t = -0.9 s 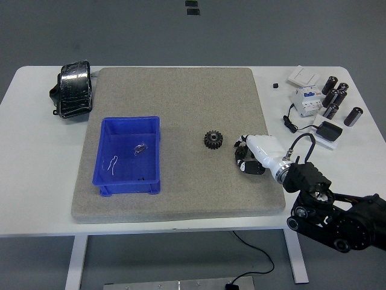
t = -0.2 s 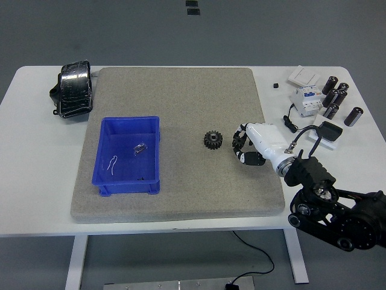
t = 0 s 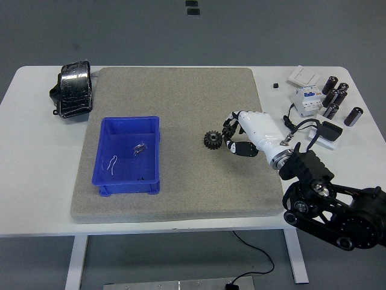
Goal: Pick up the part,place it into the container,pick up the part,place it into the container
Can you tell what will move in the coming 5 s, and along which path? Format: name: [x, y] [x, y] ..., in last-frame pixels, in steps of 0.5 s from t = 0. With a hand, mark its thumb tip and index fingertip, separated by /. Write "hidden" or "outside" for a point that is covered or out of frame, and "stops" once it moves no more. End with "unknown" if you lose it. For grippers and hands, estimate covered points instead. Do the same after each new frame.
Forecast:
small black gear: [229, 130] [155, 120] [133, 155] [115, 175] [118, 178] [122, 179] stops
large black gear: [213, 140] hidden [213, 140] [213, 140] hidden [213, 140] [213, 140] [213, 140] [212, 141] [213, 140] [208, 134]
white and black robot hand: [226, 138]/[225, 124] [152, 128]/[150, 111] [133, 163]/[127, 148] [133, 163]/[128, 147] [154, 133]/[151, 118] [198, 134]/[197, 117] [207, 147]/[207, 123] [207, 154]/[210, 129] [207, 149]/[209, 130] [209, 149]/[209, 129] [205, 143]/[204, 122]

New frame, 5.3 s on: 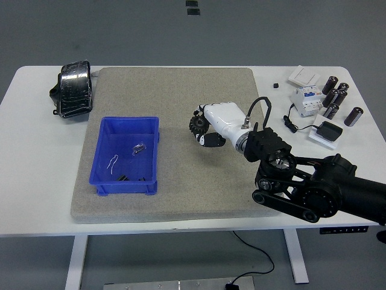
large black gear: [199, 125] [139, 140] [122, 152] [132, 153] [134, 157] [138, 155] stops
white and black robot hand: [196, 134]/[195, 113] [141, 153]/[132, 126] [126, 166]/[115, 137] [134, 167]/[124, 139] [134, 172]/[125, 140] [142, 155]/[136, 118] [180, 105]/[184, 77] [206, 93]/[213, 74] [247, 101]/[251, 89] [275, 115]/[278, 97] [293, 111]/[296, 92]

